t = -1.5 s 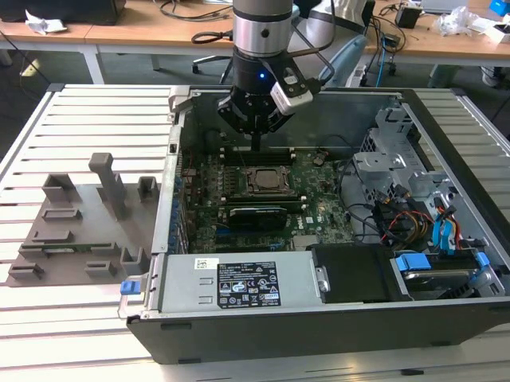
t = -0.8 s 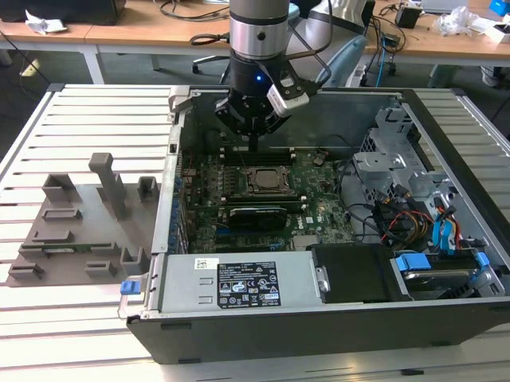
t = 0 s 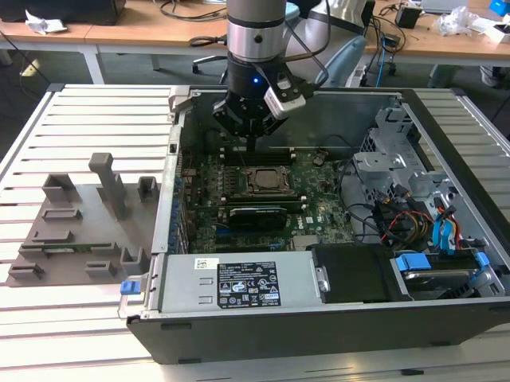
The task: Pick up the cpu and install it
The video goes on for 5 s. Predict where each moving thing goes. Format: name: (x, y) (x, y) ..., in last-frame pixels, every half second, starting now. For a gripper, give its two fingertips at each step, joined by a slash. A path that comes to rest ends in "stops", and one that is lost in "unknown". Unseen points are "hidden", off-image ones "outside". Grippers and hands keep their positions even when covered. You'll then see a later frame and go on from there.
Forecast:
metal CPU socket lever: (241, 158) (241, 158) (241, 158) (241, 158) (241, 158) (241, 158) (242, 157) (244, 157) (245, 157) (247, 157) (257, 159)
gripper: (249, 161)/(249, 161) (248, 162)/(248, 162) (247, 164)/(247, 164) (240, 164)/(240, 164) (233, 163)/(233, 163) (229, 158)/(228, 158) (228, 157)/(228, 157) (232, 157)/(232, 157) (239, 157)/(238, 157) (242, 156)/(242, 156) (245, 156)/(244, 156)

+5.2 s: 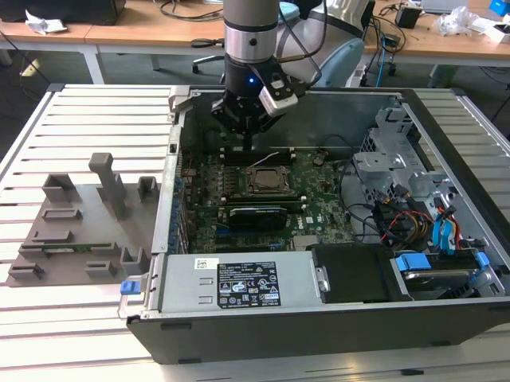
gripper: (246, 156)/(246, 156) (248, 156)/(247, 156) (249, 156)/(249, 156) (249, 156)/(249, 156) (249, 155)/(249, 155) (252, 160)/(251, 160) (253, 163)/(253, 163) (255, 165)/(255, 165) (258, 167)/(258, 167) (262, 168)/(261, 168) (265, 170)/(265, 170)

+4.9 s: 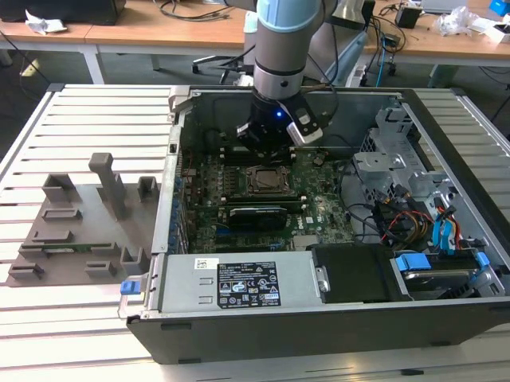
gripper: (265, 170)/(264, 170) (267, 171)/(267, 171) (269, 172)/(269, 172) (270, 173)/(270, 173) (270, 173)/(270, 173) (270, 171)/(270, 171) (270, 168)/(270, 168) (271, 172)/(271, 172) (272, 176)/(272, 176) (274, 166)/(274, 166) (275, 158)/(275, 158)

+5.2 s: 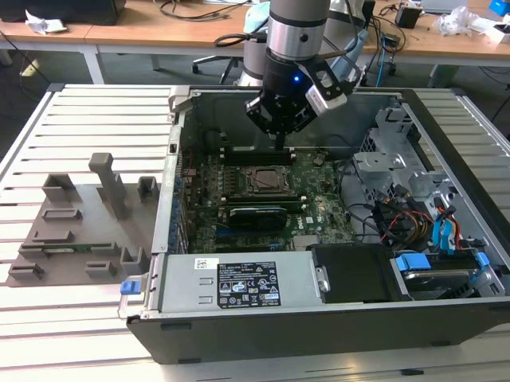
gripper: (275, 158)/(275, 158) (275, 158)/(275, 158) (275, 158)/(275, 158) (276, 160)/(275, 160) (276, 163)/(276, 163) (277, 167)/(276, 167) (277, 169)/(277, 169) (277, 171)/(277, 171) (278, 174)/(277, 174) (278, 174)/(277, 174) (278, 179)/(278, 179)

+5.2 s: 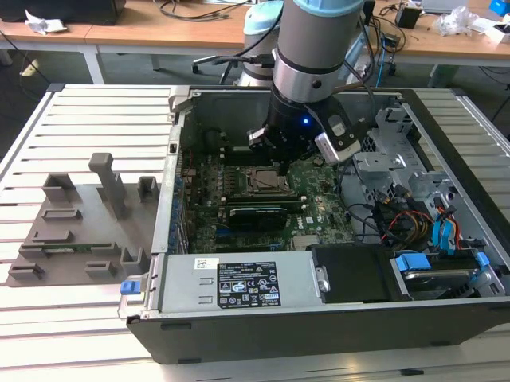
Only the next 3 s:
gripper: (279, 183)/(278, 183) (275, 189)/(275, 189) (272, 189)/(272, 189) (268, 194)/(268, 194) (262, 197)/(262, 197) (257, 199)/(256, 199) (248, 201)/(247, 201)

